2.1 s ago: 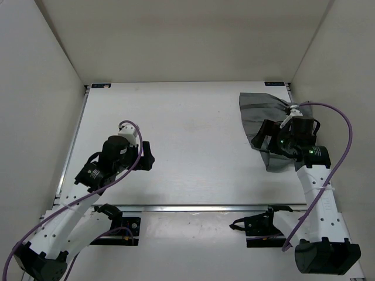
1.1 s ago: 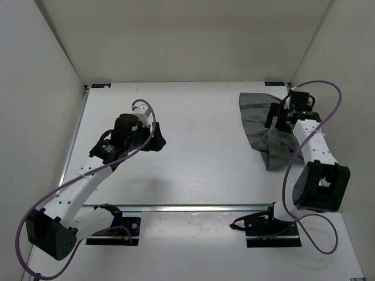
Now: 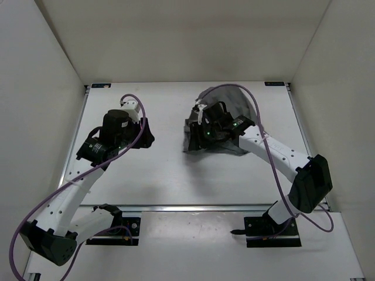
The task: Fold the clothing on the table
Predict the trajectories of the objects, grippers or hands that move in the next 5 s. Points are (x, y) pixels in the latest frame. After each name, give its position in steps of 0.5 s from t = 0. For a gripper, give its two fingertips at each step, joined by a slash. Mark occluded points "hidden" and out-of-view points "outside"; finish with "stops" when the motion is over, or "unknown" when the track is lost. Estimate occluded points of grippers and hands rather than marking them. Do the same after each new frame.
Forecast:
grey pleated skirt: (224, 123) (196, 131) (196, 131) (196, 131) (196, 131) (189, 134) (180, 140) (184, 148) (186, 143) (186, 138) (183, 134)
robot's left gripper: (141, 137)/(154, 138) (163, 154)/(176, 154) (168, 159)/(180, 158) (164, 163)/(176, 162) (162, 165)/(175, 163) (144, 154)/(158, 151) (135, 142)/(150, 140) (143, 174)/(158, 173) (155, 182)/(166, 180) (158, 124)/(159, 123) (150, 100)/(151, 100)
robot's right gripper: (190, 149)/(195, 147) (232, 131)/(243, 132) (220, 143)/(231, 141) (214, 144)/(226, 140) (206, 152)/(217, 149) (186, 130)/(186, 130) (215, 152)/(215, 152) (222, 175)/(223, 176) (222, 174)/(223, 175) (233, 129)/(234, 130) (234, 112)/(234, 112)

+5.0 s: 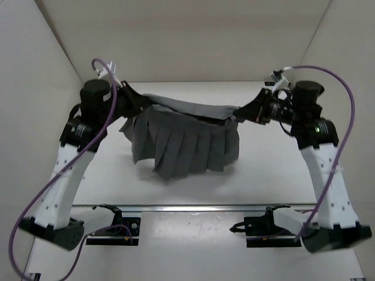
grey pleated skirt: (183, 136) (185, 94) (188, 137) (191, 146) (190, 150) (185, 158) (183, 140) (183, 137) (191, 136) (202, 136) (190, 138)
robot's left gripper: (150, 100)/(151, 100) (150, 70)/(151, 69) (144, 184)/(156, 178) (149, 184)/(162, 179) (160, 168)/(160, 168) (153, 190)/(153, 190) (148, 126)/(155, 122) (137, 140)/(150, 132) (149, 150)/(149, 150) (176, 152)/(177, 151) (173, 153)/(176, 151)
robot's right gripper: (234, 112)/(234, 112) (232, 75)/(233, 75) (229, 169)/(238, 173) (233, 180)/(242, 183) (230, 177)/(230, 177) (231, 194)/(231, 194) (221, 123)/(227, 125) (227, 139)/(235, 143) (227, 143)/(227, 143) (233, 127)/(233, 127) (178, 151)/(178, 151)

